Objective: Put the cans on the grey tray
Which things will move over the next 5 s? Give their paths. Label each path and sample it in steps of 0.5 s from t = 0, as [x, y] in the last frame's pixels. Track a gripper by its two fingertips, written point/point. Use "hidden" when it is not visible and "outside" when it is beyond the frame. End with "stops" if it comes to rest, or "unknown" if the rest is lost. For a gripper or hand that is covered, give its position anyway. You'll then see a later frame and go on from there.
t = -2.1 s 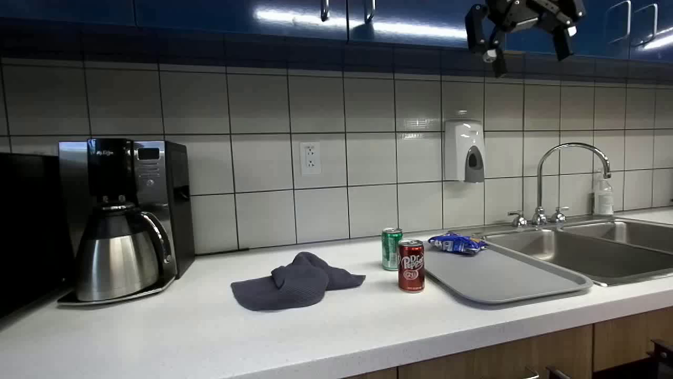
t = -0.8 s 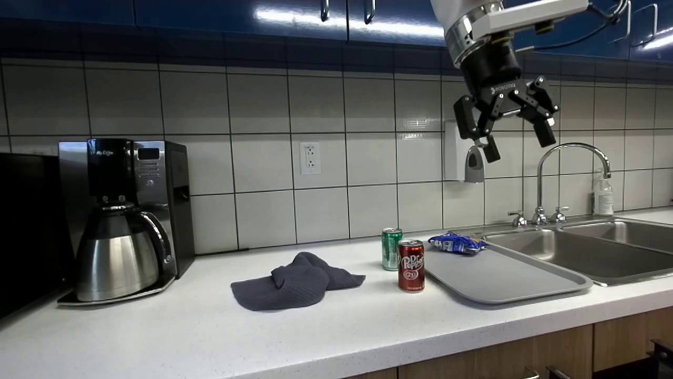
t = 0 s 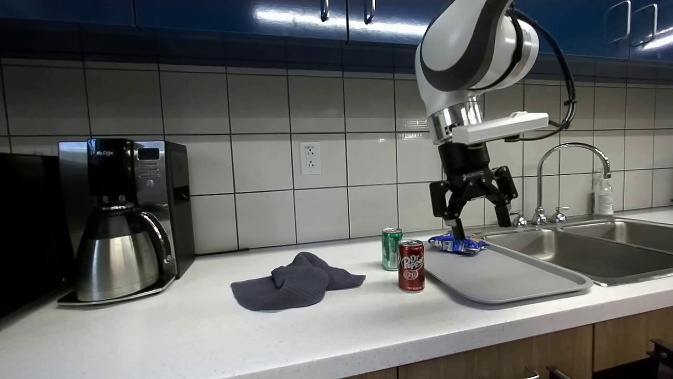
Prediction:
red Dr Pepper can: [411, 266] [411, 266] [411, 266] [411, 266] [407, 266] [407, 256] [410, 237] [430, 229] [449, 233] [462, 243] [474, 253]
gripper: [502, 226]/[463, 239] [475, 247]/[438, 257] [443, 245]/[409, 252] [427, 250]/[393, 256] [417, 256]/[392, 261] [417, 256]/[395, 260] [418, 233]/[396, 236] [438, 215]/[416, 219] [466, 224]/[443, 229] [485, 232]/[462, 238] [483, 243]/[461, 249]

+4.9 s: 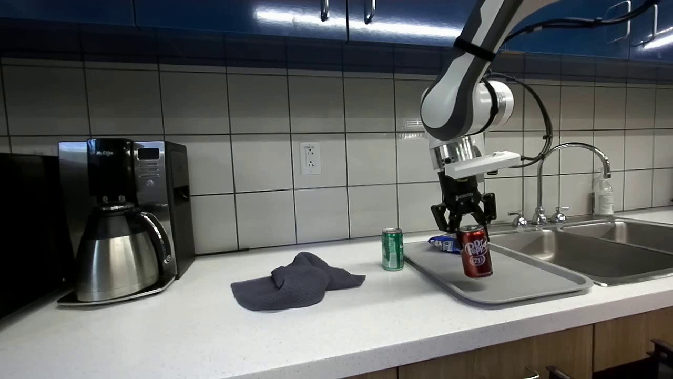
gripper: [484, 241]/[462, 248] [483, 247]/[461, 254] [486, 251]/[464, 257] [492, 247]/[461, 255] [486, 217]/[454, 224] [473, 203]/[442, 210] [446, 211]/[416, 218] [419, 216]/[391, 222] [408, 226]/[380, 232] [407, 231]/[379, 238] [411, 241]/[383, 248]

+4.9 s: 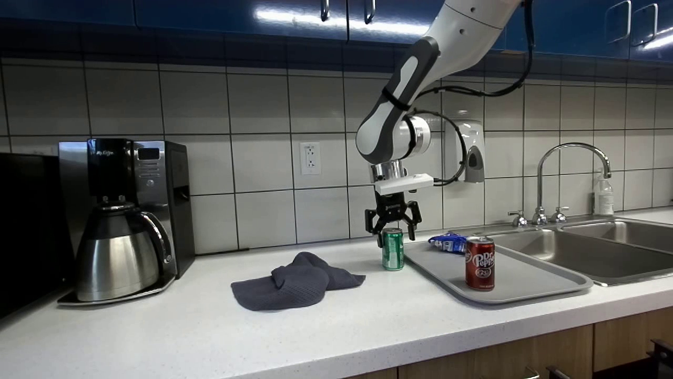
green soda can: [392, 249] [392, 249] [393, 248] [388, 218] [405, 204] [432, 217] [447, 232] [451, 237] [455, 242] stops
gripper: [411, 240]/[383, 247] [410, 245]/[385, 252] [406, 246]/[387, 251] [397, 215]/[378, 218] [417, 202]/[397, 206] [447, 217]/[427, 222] [462, 232]/[441, 238] [468, 242]/[447, 248] [468, 241]/[448, 247] [469, 244]/[449, 250] [472, 238]/[445, 247]

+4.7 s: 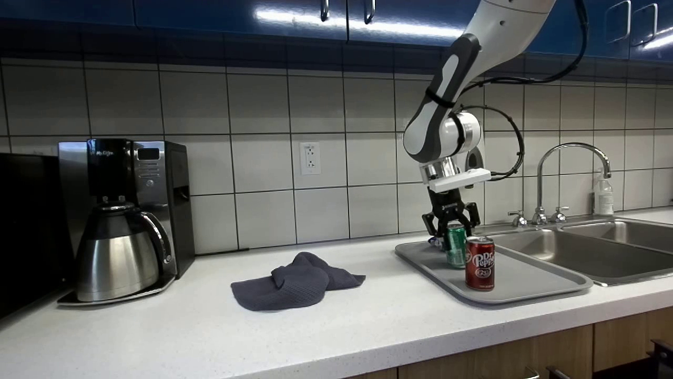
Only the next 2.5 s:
gripper: [470, 244]/[449, 250] [472, 234]/[443, 243] [468, 211]/[440, 218] [479, 196]/[450, 203] [498, 187]/[466, 194] [531, 175]/[493, 183]

